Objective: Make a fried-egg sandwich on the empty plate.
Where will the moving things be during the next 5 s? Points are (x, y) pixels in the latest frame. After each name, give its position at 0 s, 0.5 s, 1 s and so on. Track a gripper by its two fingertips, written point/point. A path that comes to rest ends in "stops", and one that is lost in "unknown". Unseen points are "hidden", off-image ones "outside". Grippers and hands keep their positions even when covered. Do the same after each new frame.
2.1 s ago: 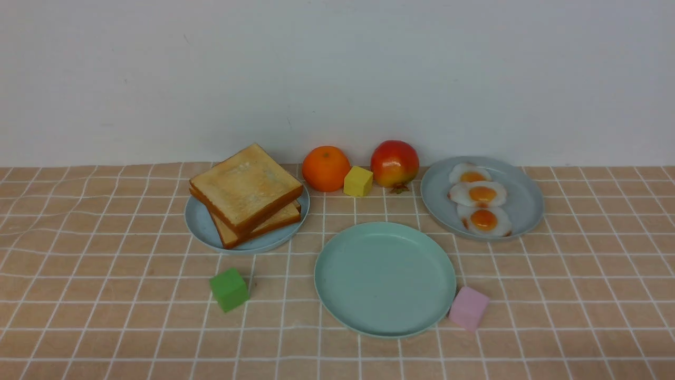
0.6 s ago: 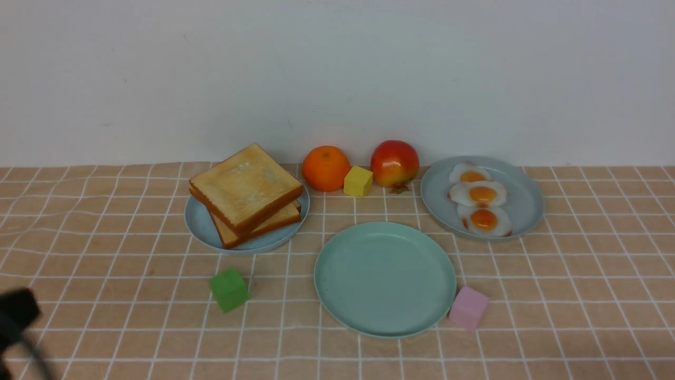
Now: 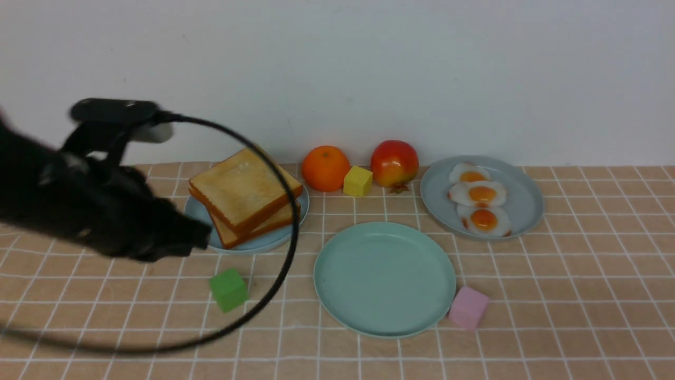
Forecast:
toast slice: (246, 188) (245, 188) (244, 188) (251, 187) (298, 200) (377, 270) (385, 285) stops
robot's left gripper: (182, 249)/(182, 249) (246, 201)/(259, 208) (250, 193)/(272, 213) (257, 200)/(258, 201) (344, 220)/(345, 221) (392, 275)/(393, 278) (395, 262)/(412, 286) (322, 201)/(322, 201) (197, 236)/(197, 236) (238, 243)/(238, 243) (239, 237)/(239, 237)
robot's right gripper: outside outside outside outside outside outside outside (661, 259)/outside (557, 198)/(577, 204) (508, 172)/(527, 187) (490, 179)/(509, 198)

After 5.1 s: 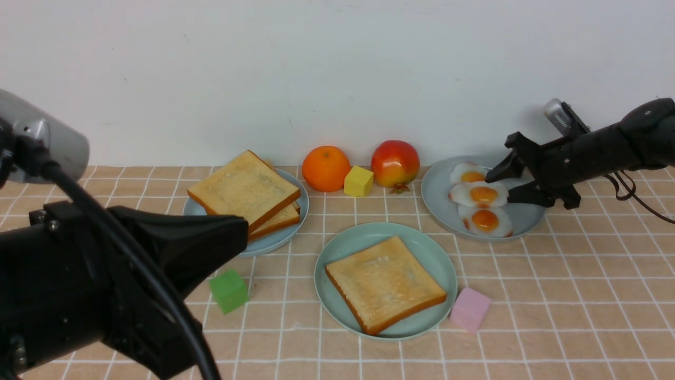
fried egg: (478, 194) (478, 194) (487, 166) (463, 185) (418, 237) (382, 280) (385, 287) stops
robot's left gripper: (239, 233)/(239, 233) (240, 229)/(240, 229) (240, 225)/(240, 225) (234, 236)/(235, 237) (231, 243)/(234, 244) (231, 242)/(234, 245) (266, 334)/(269, 335) (255, 213)/(255, 213) (231, 200)/(253, 212) (234, 198)/(260, 213) (247, 198)/(272, 215)
robot's right gripper: (487, 178)/(506, 196) (484, 179)/(499, 195) (491, 160)/(495, 164) (425, 202)/(429, 205) (373, 232)/(377, 235) (382, 254)/(403, 265) (502, 185)/(521, 185) (652, 213)/(653, 213) outside stops

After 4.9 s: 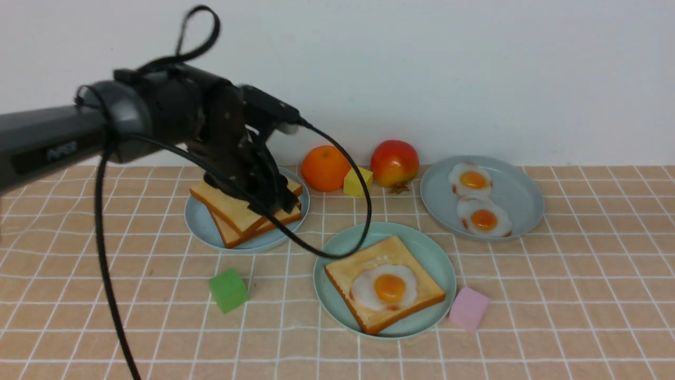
toast slice: (246, 197) (246, 197) (245, 196) (305, 203) (386, 278) stops
robot's left gripper: (245, 191)/(271, 208) (243, 211)/(264, 229) (251, 217)/(253, 219) (326, 223)/(328, 226) (383, 300)/(385, 303) (383, 298)/(388, 307) (393, 273)/(412, 298) (262, 195)/(262, 195) (143, 295)/(143, 295) (152, 307)/(152, 307) (153, 309)/(153, 309)

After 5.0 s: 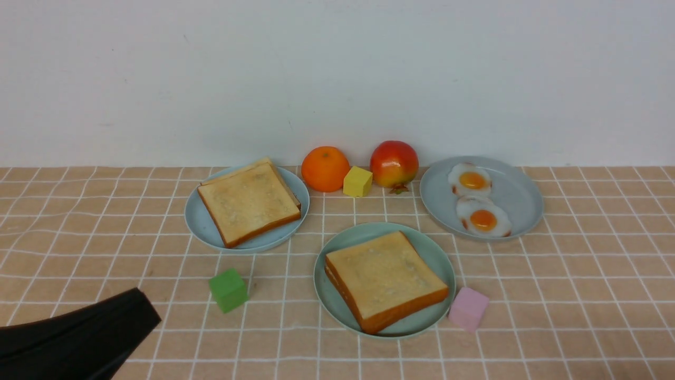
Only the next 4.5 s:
robot's left gripper: (153, 309)/(153, 309) (158, 318)/(160, 320) (166, 333)/(167, 335) (165, 332)/(168, 336) (60, 288)/(60, 288) outside stops

